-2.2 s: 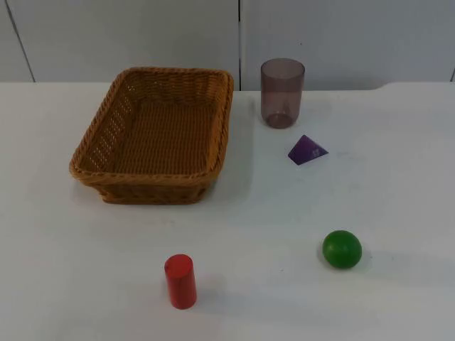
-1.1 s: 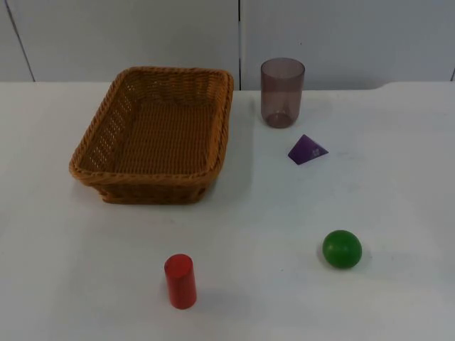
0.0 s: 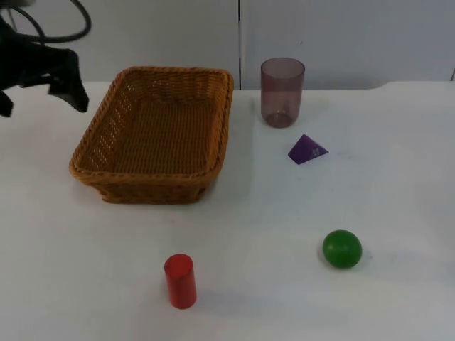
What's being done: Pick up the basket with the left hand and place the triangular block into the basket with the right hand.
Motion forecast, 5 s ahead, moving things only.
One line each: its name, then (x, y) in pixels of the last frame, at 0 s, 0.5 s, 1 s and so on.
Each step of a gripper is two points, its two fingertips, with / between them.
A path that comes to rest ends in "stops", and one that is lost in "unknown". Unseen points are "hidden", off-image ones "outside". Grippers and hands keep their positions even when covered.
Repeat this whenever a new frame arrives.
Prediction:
brown wicker basket: (157, 135) (156, 135) (154, 134) (100, 82) (77, 130) (67, 137) (60, 134) stops
robot's left gripper: (19, 108)/(79, 105) (81, 137)/(130, 135) (104, 145)/(111, 144) (43, 88)/(52, 86) outside/(3, 138) outside stops
robot's right gripper: outside outside outside outside outside outside outside (399, 124)/(428, 87) (332, 144)/(334, 105) (328, 160)/(312, 122) (332, 168)/(312, 131)

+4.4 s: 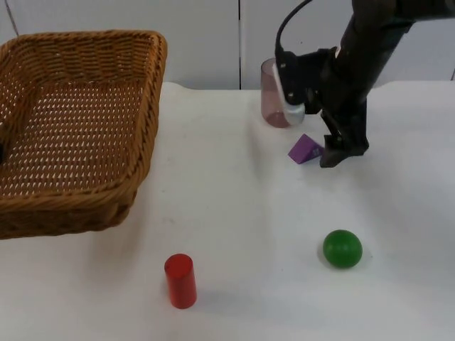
purple triangular block: (307, 150) (307, 150) (307, 150) (307, 150) (310, 140) (326, 92) (342, 43) (350, 5) (328, 7) (110, 15) (96, 83)
robot's right gripper: (326, 158)/(313, 119) (333, 168)/(314, 130) (329, 172)/(309, 135) (332, 176)/(310, 140) (328, 177)/(307, 144) (317, 169)/(310, 154) (313, 63)/(317, 49) outside outside outside (65, 95)/(86, 83)

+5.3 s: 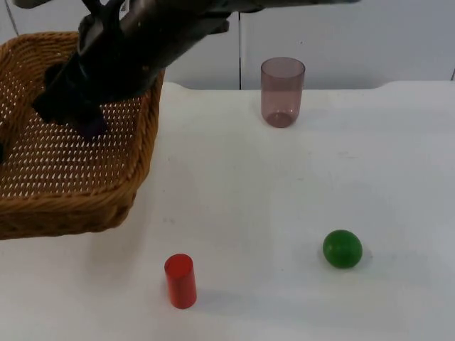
brown wicker basket: (60, 134) (97, 132) (134, 130) (171, 129) (173, 141) (175, 153) (177, 165) stops
purple triangular block: (87, 124) (122, 122) (156, 120) (190, 118) (191, 131) (193, 144) (195, 158) stops
robot's left gripper: outside outside (20, 132)/(28, 128) (118, 146)/(125, 144) (122, 178)/(137, 172) (82, 126)/(129, 107) outside outside outside outside outside
robot's right gripper: (61, 112)/(97, 88) outside outside outside outside outside outside outside outside outside outside

